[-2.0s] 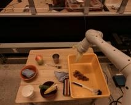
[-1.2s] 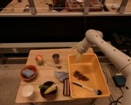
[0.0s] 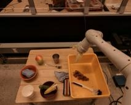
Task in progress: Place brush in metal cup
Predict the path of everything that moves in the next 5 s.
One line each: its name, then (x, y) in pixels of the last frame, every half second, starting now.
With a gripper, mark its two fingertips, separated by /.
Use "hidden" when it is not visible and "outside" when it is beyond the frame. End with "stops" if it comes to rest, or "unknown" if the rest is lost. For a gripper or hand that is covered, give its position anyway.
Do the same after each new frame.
robot's right gripper: (75, 61)/(73, 49) (77, 65)/(75, 52) (84, 79)/(82, 65) (86, 82)/(84, 68) (85, 86)/(84, 72) (84, 89)/(84, 76) stops

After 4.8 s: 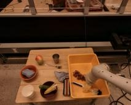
robot's right gripper: (84, 90)/(83, 76) (84, 89)/(84, 76) (86, 86)/(85, 73) (86, 90)/(86, 76) (85, 91)/(86, 78) (85, 91)/(86, 78) (85, 91)/(86, 79) (85, 88)/(86, 82) (85, 88)/(86, 81) (86, 86)/(86, 83) (86, 85)/(86, 84)

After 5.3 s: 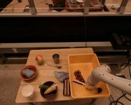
black and white dish brush: (88, 86) (88, 79) (84, 72) (78, 65) (71, 59) (64, 55) (58, 52) (56, 52) (55, 53) (53, 49) (50, 47)
robot's right gripper: (86, 85)/(86, 84) (86, 79)/(86, 78) (85, 71)/(85, 69) (80, 65)/(80, 63) (72, 60)/(72, 58) (61, 53)/(61, 52) (56, 52)/(56, 51) (57, 53)/(57, 52) (55, 54)/(55, 53) (53, 50)/(53, 48) (49, 48)/(49, 46)

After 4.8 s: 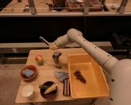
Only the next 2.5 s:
black and white dish brush: (51, 47) (49, 48) (49, 48) (49, 49) (51, 49) (52, 50)
robot's right gripper: (50, 48)/(51, 47) (48, 49)/(48, 47) (48, 49)/(48, 48) (47, 49)/(47, 48) (48, 49)/(48, 48) (50, 49)/(50, 48)

